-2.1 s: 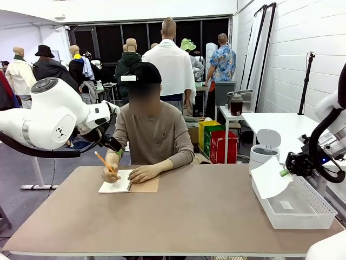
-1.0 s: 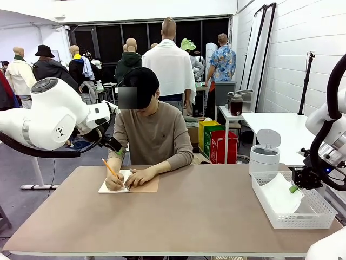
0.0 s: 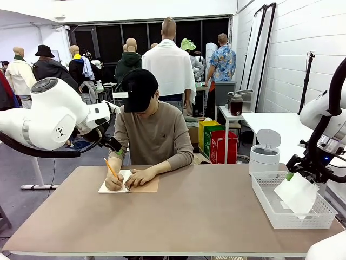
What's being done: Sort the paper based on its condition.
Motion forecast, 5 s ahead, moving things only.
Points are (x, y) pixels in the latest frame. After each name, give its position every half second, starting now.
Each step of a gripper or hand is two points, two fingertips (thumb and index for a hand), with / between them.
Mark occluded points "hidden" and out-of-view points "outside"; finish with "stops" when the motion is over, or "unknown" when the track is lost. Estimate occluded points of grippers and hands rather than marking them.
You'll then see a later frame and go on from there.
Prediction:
flat white paper sheet: (297, 195) (301, 192) (300, 193) (298, 196) (295, 200) (292, 203) stops
orange pencil: (114, 172) (113, 172) (113, 171) (113, 171) (111, 172) (110, 172) (109, 172) (108, 172) (107, 171) (101, 171) (104, 173)
hand on the left: (122, 179)/(121, 185) (121, 179)/(120, 185) (121, 179)/(120, 185) (120, 179)/(119, 185) (119, 179)/(119, 185) (118, 180)/(118, 185) (117, 180)/(117, 185) (117, 180)/(116, 186) (115, 179)/(114, 185) (109, 178)/(108, 184) (112, 179)/(112, 185)
robot's right gripper: (307, 189)/(287, 181) (307, 185)/(285, 176) (306, 180)/(283, 171) (292, 176)/(273, 164) (290, 174)/(271, 162) (290, 173)/(271, 161) (290, 173)/(271, 161) (288, 167)/(269, 156) (268, 146)/(250, 141) (252, 144)/(239, 147) (250, 139)/(240, 144)

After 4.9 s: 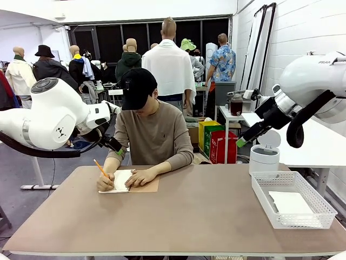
orange pencil: (104, 173) (104, 173) (104, 173) (103, 173) (103, 173) (101, 173) (100, 173) (100, 173) (99, 173) (97, 173) (96, 172)
hand on the left: (112, 179)/(112, 185) (112, 179)/(112, 185) (112, 179)/(112, 185) (111, 179)/(111, 185) (111, 179)/(110, 185) (108, 180)/(108, 186) (108, 180)/(108, 186) (107, 180)/(106, 186) (106, 180)/(105, 186) (105, 180)/(103, 186) (103, 179)/(102, 185)

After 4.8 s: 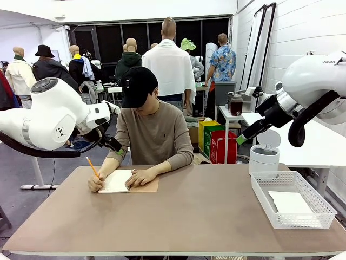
white notebook page: (117, 181) (117, 181) (117, 181) (117, 181) (117, 181) (117, 181) (117, 181) (117, 181) (118, 179) (122, 175) (125, 171)
orange pencil: (96, 172) (96, 172) (95, 172) (95, 171) (118, 166) (139, 166) (157, 172) (171, 178) stops
hand on the left: (103, 179)/(102, 185) (103, 179)/(102, 185) (102, 180)/(101, 185) (100, 180)/(98, 185) (116, 166)/(114, 172) (137, 164)/(141, 168) (123, 173)/(135, 177) (105, 183)/(123, 187) (109, 181)/(124, 188) (119, 176)/(130, 182) (129, 170)/(136, 177)
hand on the right: (131, 171)/(125, 186) (131, 171)/(125, 186) (131, 171)/(125, 186) (131, 171)/(125, 186) (134, 166)/(132, 176) (144, 160)/(144, 167) (158, 167)/(160, 172) (168, 174)/(172, 178) (161, 174)/(168, 176) (153, 175)/(155, 181) (144, 176)/(142, 185)

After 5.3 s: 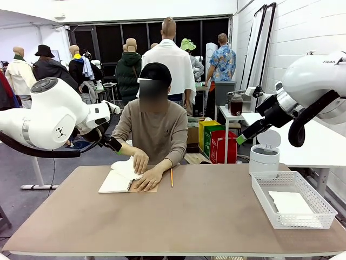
white notebook page: (126, 168) (121, 168) (125, 165) (130, 160) (135, 154) (138, 145) (137, 150) (139, 151) (144, 149) (143, 147) (138, 147)
hand on the left: (135, 167)/(139, 173) (120, 170)/(125, 178) (125, 167)/(130, 174) (134, 160)/(139, 166) (139, 152)/(144, 156) (139, 141)/(145, 143) (135, 150)/(138, 154) (136, 151)/(139, 157) (140, 146)/(142, 157) (139, 143)/(140, 155) (135, 142)/(138, 152)
hand on the right: (139, 177)/(135, 188) (139, 177)/(134, 188) (139, 177)/(134, 188) (139, 177)/(134, 188) (140, 177)/(135, 187) (141, 177)/(137, 185) (145, 160)/(141, 167) (148, 151)/(145, 157) (149, 147)/(144, 152) (144, 144)/(139, 150) (137, 142)/(133, 149)

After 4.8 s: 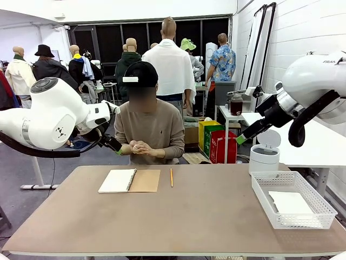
white notebook page: (138, 147) (137, 146) (137, 146) (136, 146) (137, 145) (151, 150) (167, 177) (150, 219) (135, 227) (129, 231) (129, 231)
hand on the left: (135, 142)/(138, 152) (134, 141)/(138, 152) (133, 141)/(138, 152) (132, 140)/(138, 152) (134, 138)/(140, 147) (131, 138)/(138, 146) (130, 145)/(136, 151) (128, 149)/(132, 155) (127, 145)/(127, 152) (125, 143)/(129, 148) (130, 143)/(135, 147)
hand on the right: (138, 142)/(133, 150) (136, 140)/(132, 147) (135, 138)/(131, 144) (133, 136)/(130, 140) (136, 140)/(133, 146) (148, 146)/(146, 153) (168, 166)/(173, 171) (174, 173)/(184, 173) (178, 156)/(183, 158) (173, 149)/(176, 153) (169, 161)/(173, 164)
robot's right gripper: (251, 137)/(240, 142) (251, 137)/(240, 142) (251, 137)/(240, 142) (251, 137)/(240, 142) (251, 137)/(240, 142) (251, 137)/(240, 142) (251, 137)/(240, 142) (251, 137)/(240, 142) (251, 137)/(240, 142) (250, 137)/(239, 142) (235, 143)/(225, 150)

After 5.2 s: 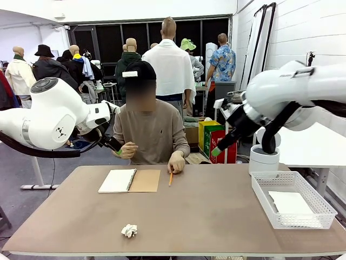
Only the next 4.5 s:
orange pencil: (171, 177) (136, 158) (116, 161) (109, 168) (112, 174) (113, 173) (113, 173) (113, 173) (112, 172) (106, 170)
hand on the left: (134, 144)/(138, 147) (136, 154)/(134, 161) (120, 162)/(119, 167) (118, 172)/(117, 176) (122, 179)/(121, 183) (122, 179)/(121, 184) (122, 179)/(121, 184) (122, 179)/(120, 184) (120, 178)/(118, 183) (115, 175)/(114, 179)
hand on the right: (169, 170)/(174, 172) (146, 155)/(145, 162) (136, 165)/(134, 172) (132, 171)/(127, 179) (132, 171)/(127, 181) stops
robot's right gripper: (225, 146)/(215, 154) (205, 157)/(196, 167) (205, 156)/(196, 167) (191, 160)/(183, 171) (164, 175)/(156, 189) (154, 191)/(147, 206) (155, 190)/(148, 205) (148, 198)/(142, 214) (137, 206)/(132, 223) (131, 214)/(127, 232)

